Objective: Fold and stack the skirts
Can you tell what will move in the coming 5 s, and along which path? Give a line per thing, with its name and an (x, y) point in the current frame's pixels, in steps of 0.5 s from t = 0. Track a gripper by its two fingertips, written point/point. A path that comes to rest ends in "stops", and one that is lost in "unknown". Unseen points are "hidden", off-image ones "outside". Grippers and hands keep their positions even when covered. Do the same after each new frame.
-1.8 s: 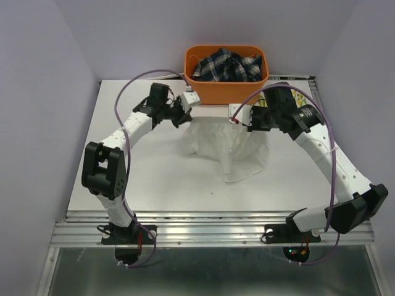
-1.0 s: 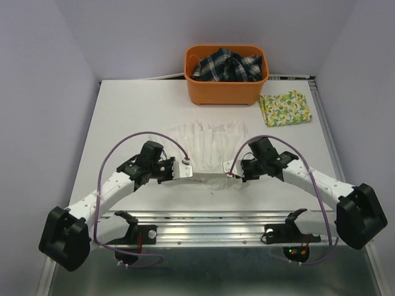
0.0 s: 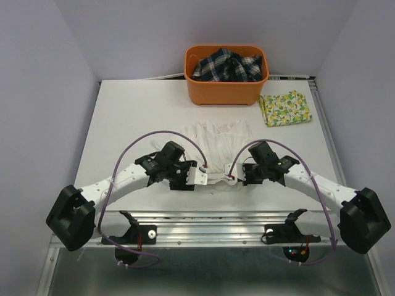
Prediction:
white ruffled skirt: (210, 154) (210, 154) (219, 147) (219, 159) (219, 172) (216, 176) (209, 145) (209, 126) (208, 136) (207, 145) (206, 152)
robot's left gripper: (189, 173)/(187, 186) (193, 179)/(193, 179) (174, 132)/(174, 132) (170, 113)/(170, 113) (165, 146)/(165, 146) (176, 160)/(176, 160) (170, 106)/(170, 106) (170, 127)/(170, 127) (170, 149)/(170, 149) (169, 167)/(168, 179) (174, 149)/(177, 154)
robot's right gripper: (244, 178)/(244, 178) (246, 179)/(246, 179) (251, 147)/(251, 147) (253, 112)/(253, 112) (271, 142)/(271, 142) (255, 158)/(255, 158) (244, 106)/(244, 106) (241, 122)/(241, 122) (239, 148)/(239, 148) (247, 178)/(244, 159) (232, 141)/(235, 131)

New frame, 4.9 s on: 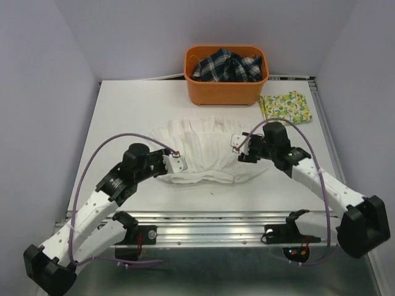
white ruffled skirt: (207, 151) (203, 156) (200, 160) (197, 163) (198, 162) (201, 165) (202, 169) (201, 170) stops
robot's left gripper: (169, 153)/(172, 160) (177, 163)/(179, 166) (184, 180)/(184, 182) (204, 194)/(204, 199) (177, 148)/(179, 153) (173, 174)/(174, 177) (197, 187)/(197, 193) (185, 108)/(193, 124) (187, 110)/(195, 122) (187, 114)/(195, 126) (190, 124)/(190, 124)
robot's right gripper: (239, 153)/(242, 140) (229, 168)/(231, 161) (234, 168)/(235, 160) (231, 152)/(234, 140) (231, 140)/(239, 130) (244, 158)/(252, 154) (232, 142)/(239, 138) (230, 134)/(241, 130) (230, 146)/(239, 145) (232, 146)/(236, 145) (233, 146)/(233, 146)

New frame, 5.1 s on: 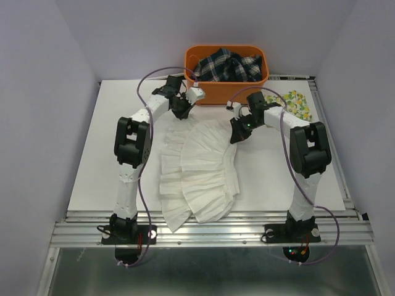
white ruffled skirt: (199, 171) (194, 134) (193, 152) (191, 153) (190, 155) stops
robot's left gripper: (187, 117)/(187, 117) (181, 88)/(181, 88) (168, 132)/(168, 132) (163, 156)/(163, 158) (164, 130)/(171, 148) (185, 147)/(189, 163) (191, 156)/(191, 157) (195, 146)/(195, 146) (192, 147)/(192, 147) (181, 158)/(182, 161) (206, 148)/(208, 159)
robot's right gripper: (232, 142)/(232, 142) (233, 114)/(233, 114) (227, 143)/(227, 143) (222, 161)/(223, 147) (225, 153)/(234, 145) (218, 168)/(226, 168) (234, 154)/(237, 155) (222, 156)/(231, 161) (220, 163)/(222, 165) (221, 161)/(221, 161) (221, 161)/(221, 161)

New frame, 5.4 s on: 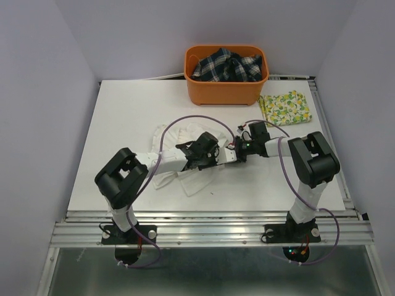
white ruffled skirt: (189, 157) (189, 155) (189, 157) (189, 157) (189, 157) (189, 157) (189, 157) (192, 158) (196, 157) stops
robot's left gripper: (208, 157)/(209, 162) (214, 155)/(214, 155) (211, 159)/(212, 162) (213, 170)/(213, 170) (217, 177)/(217, 177) (215, 178)/(215, 178) (216, 178)/(216, 178) (198, 158)/(201, 165) (169, 169)/(171, 172) (166, 152)/(170, 160) (187, 157)/(191, 166)
robot's right gripper: (221, 161)/(221, 161) (221, 162)/(221, 162) (222, 161)/(222, 161) (222, 162)/(222, 162) (222, 162)/(223, 162) (228, 164)/(236, 169) (221, 155)/(229, 162) (224, 164)/(224, 164) (228, 166)/(228, 166) stops

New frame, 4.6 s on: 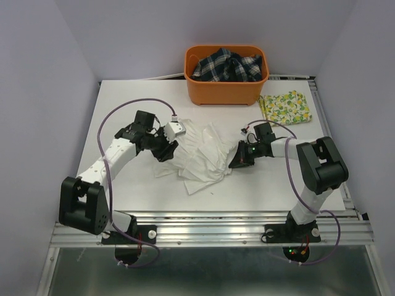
robot's left gripper: (169, 150)/(174, 158) (187, 158)/(191, 167) (184, 165)/(189, 173) (188, 174)/(189, 176) (192, 157)/(192, 157) (186, 141)/(186, 141) (176, 152)/(177, 154) (187, 142)/(190, 146) (183, 140)/(185, 141) (188, 151)/(188, 151) (188, 153)/(189, 153)
robot's right gripper: (229, 167)/(229, 167) (229, 167)/(229, 167) (229, 167)/(229, 167) (229, 167)/(229, 167) (229, 167)/(229, 167) (230, 167)/(230, 167) (229, 167)/(229, 167) (229, 163)/(229, 163) (234, 162)/(234, 162) (230, 153)/(230, 153) (213, 142)/(213, 142)

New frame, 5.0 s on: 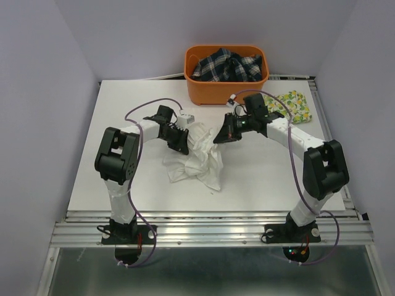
robot's left gripper: (188, 153)/(189, 153) (188, 152)/(188, 153) (186, 152)/(186, 153) (181, 145)/(181, 146) (184, 149)/(185, 149) (184, 149)/(185, 149) (183, 148)/(184, 148) (161, 133)/(163, 133) (169, 129)/(172, 130) (183, 124)/(193, 128) (189, 131)/(194, 134)
robot's right gripper: (213, 142)/(213, 142) (202, 142)/(202, 142) (191, 146)/(191, 146) (192, 148)/(192, 148) (192, 145)/(192, 145) (189, 137)/(189, 137) (185, 141)/(186, 141) (180, 137)/(186, 141) (182, 130)/(184, 132) (212, 106)/(215, 107) (200, 114)/(201, 114)

